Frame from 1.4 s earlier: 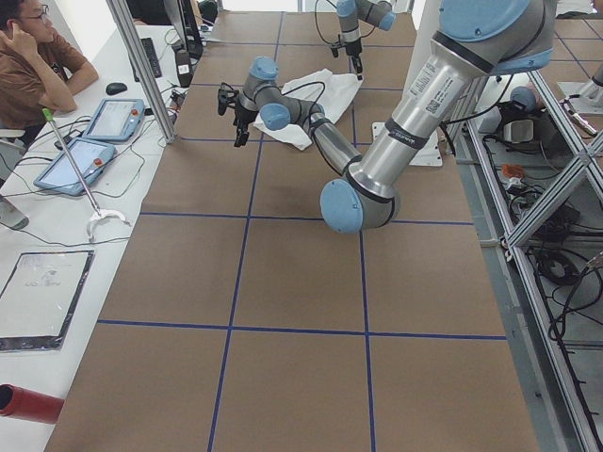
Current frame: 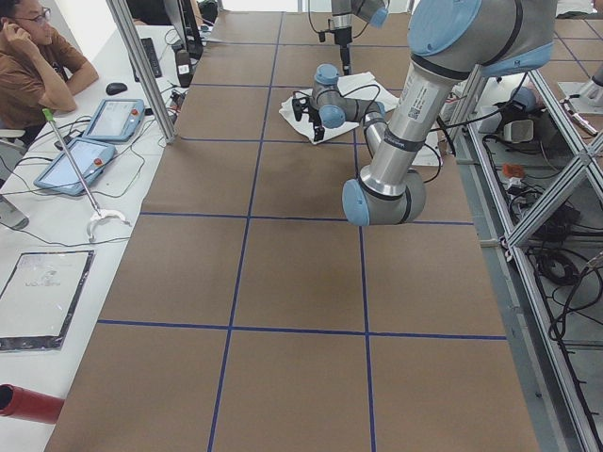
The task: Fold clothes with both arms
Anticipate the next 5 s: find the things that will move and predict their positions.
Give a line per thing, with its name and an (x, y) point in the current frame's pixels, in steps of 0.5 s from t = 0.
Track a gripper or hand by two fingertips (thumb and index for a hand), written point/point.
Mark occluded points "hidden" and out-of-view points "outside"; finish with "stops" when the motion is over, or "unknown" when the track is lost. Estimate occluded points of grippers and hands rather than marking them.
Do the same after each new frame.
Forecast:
white garment: (337, 106) (337, 106) (337, 106) (337, 106) (320, 115) (302, 123) (287, 130) (280, 132) (273, 135) stops
human hand on the left: (16, 24)/(5, 24) (20, 27)/(15, 23) (25, 29)/(25, 22) (29, 31)/(36, 22) outside outside outside outside outside outside outside
robot's left gripper: (315, 141)/(310, 123) (321, 142)/(317, 126) (318, 143)/(314, 129) (315, 136)/(314, 135) (292, 136)/(292, 135) (261, 143)/(261, 142) (237, 146)/(237, 145) (219, 149)/(219, 148) (213, 148)/(213, 145) (210, 153)/(210, 136) (235, 149)/(235, 129)
robot's right gripper: (347, 77)/(346, 73) (332, 67)/(332, 64) (329, 66)/(330, 63) (327, 64)/(328, 61) (325, 64)/(326, 61) (322, 64)/(323, 61) (320, 66)/(321, 62) (318, 69)/(319, 65) (317, 73)/(318, 70) (316, 83)/(316, 78) (316, 106)/(314, 97)

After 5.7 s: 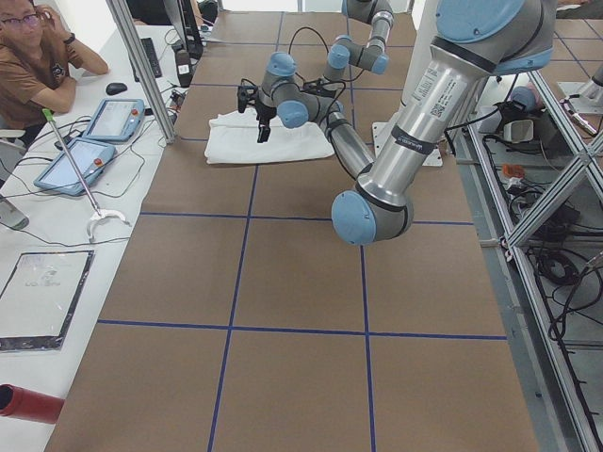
robot's left gripper: (260, 142)/(259, 121) (266, 143)/(264, 123) (268, 143)/(266, 122) (271, 141)/(269, 121) (272, 136)/(270, 116) (284, 138)/(281, 119) (319, 146)/(311, 128) (334, 156)/(323, 141) (334, 160)/(324, 146) (331, 155)/(327, 149) (327, 148)/(327, 148)
robot's right gripper: (322, 126)/(315, 112) (323, 126)/(315, 112) (321, 123)/(313, 109) (315, 115)/(307, 101) (309, 97)/(301, 83) (305, 96)/(297, 84) (309, 94)/(301, 84) stops

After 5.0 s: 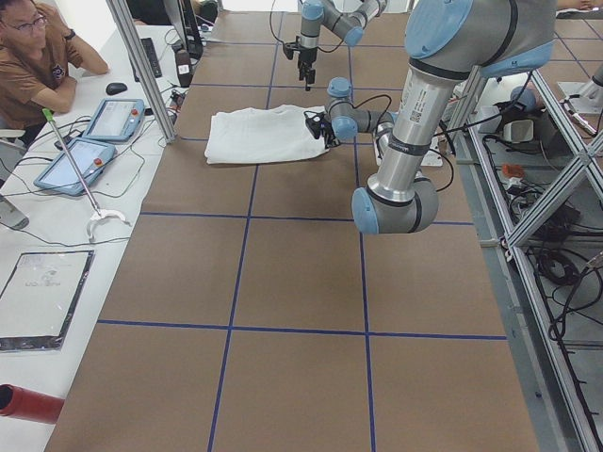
white garment: (269, 136) (268, 136) (267, 136) (267, 136) (267, 136) (267, 135) (268, 135) (268, 135) (274, 135) (287, 136) (301, 136)
robot's left gripper: (327, 148)/(326, 147) (324, 144)/(323, 144) (323, 144)/(323, 143) (323, 143)/(323, 143) (323, 143)/(323, 143) (323, 143)/(323, 142) (323, 143)/(323, 142) (323, 143)/(322, 143) (323, 143)/(323, 143) (334, 143)/(334, 143) (358, 135)/(358, 135)
robot's right gripper: (308, 92)/(302, 82) (316, 102)/(316, 93) (320, 111)/(327, 102) (320, 115)/(329, 104) (319, 118)/(328, 107) (318, 122)/(327, 111) (318, 122)/(327, 112) (321, 121)/(324, 118) (322, 119)/(323, 118) (333, 114)/(334, 113) (351, 108)/(352, 107)

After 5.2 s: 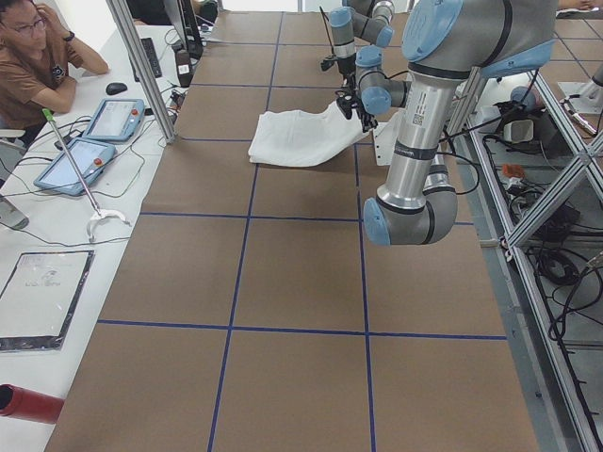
white garment: (305, 137) (299, 138) (294, 139) (290, 139) (287, 139) stops
robot's left gripper: (365, 131)/(364, 131) (350, 123)/(350, 122) (317, 125)/(317, 125) (301, 123)/(300, 123) (293, 125)/(293, 124) (283, 127)/(283, 126) (276, 138)/(276, 137) (273, 141)/(273, 141) (272, 143)/(271, 141) (260, 149)/(252, 134) (262, 158)/(255, 138)
robot's right gripper: (354, 105)/(355, 104) (343, 103)/(344, 102) (319, 101)/(320, 100) (300, 105)/(301, 104) (291, 102)/(292, 101) (282, 107)/(283, 107) (275, 115)/(276, 115) (274, 118)/(276, 117) (273, 117)/(277, 115) (264, 109)/(276, 103) (281, 121)/(289, 113)

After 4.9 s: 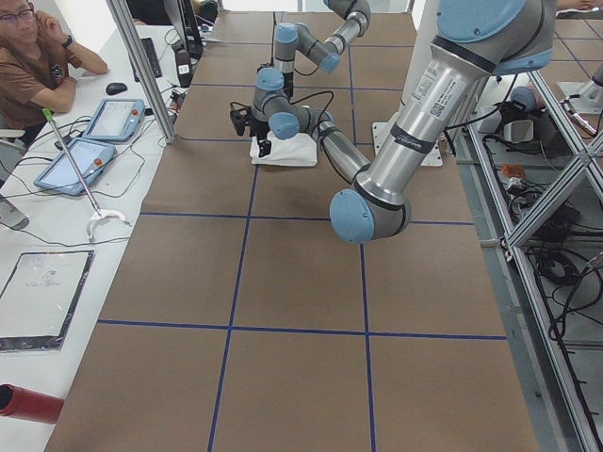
robot's left gripper: (261, 156)/(253, 138) (264, 159)/(257, 140) (263, 159)/(257, 140) (263, 159)/(257, 139) (250, 169)/(248, 149) (215, 225)/(225, 203) (221, 284)/(235, 258) (229, 298)/(238, 270) (254, 322)/(262, 292) (271, 326)/(279, 295) (275, 324)/(283, 292)
robot's right gripper: (276, 117)/(286, 110) (284, 131)/(288, 120) (271, 140)/(273, 127) (250, 132)/(251, 119) (237, 103)/(237, 90) (243, 51)/(241, 41) (270, 32)/(267, 23) (278, 29)/(276, 20) (283, 24)/(284, 17) (287, 18)/(289, 12) (292, 16)/(294, 9)

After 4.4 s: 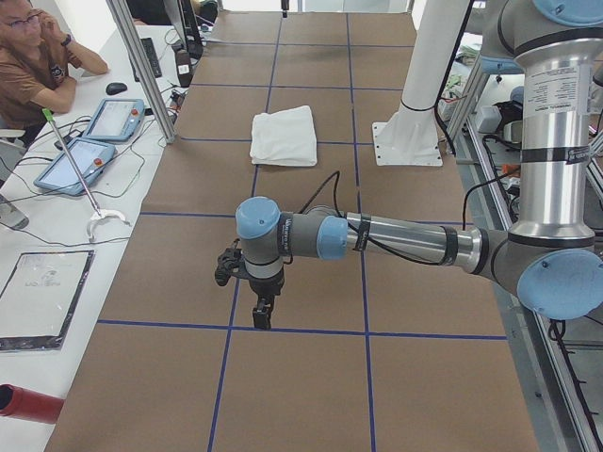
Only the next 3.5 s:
robot's left gripper: (266, 327)/(276, 296) (275, 324)/(282, 292) (274, 322)/(282, 290) (274, 321)/(282, 289) (276, 318)/(281, 286) (276, 314)/(276, 282) stops
robot's right gripper: (286, 19)/(288, 13) (291, 17)/(294, 11) (292, 9)/(294, 3) (295, 7)/(296, 0) stops

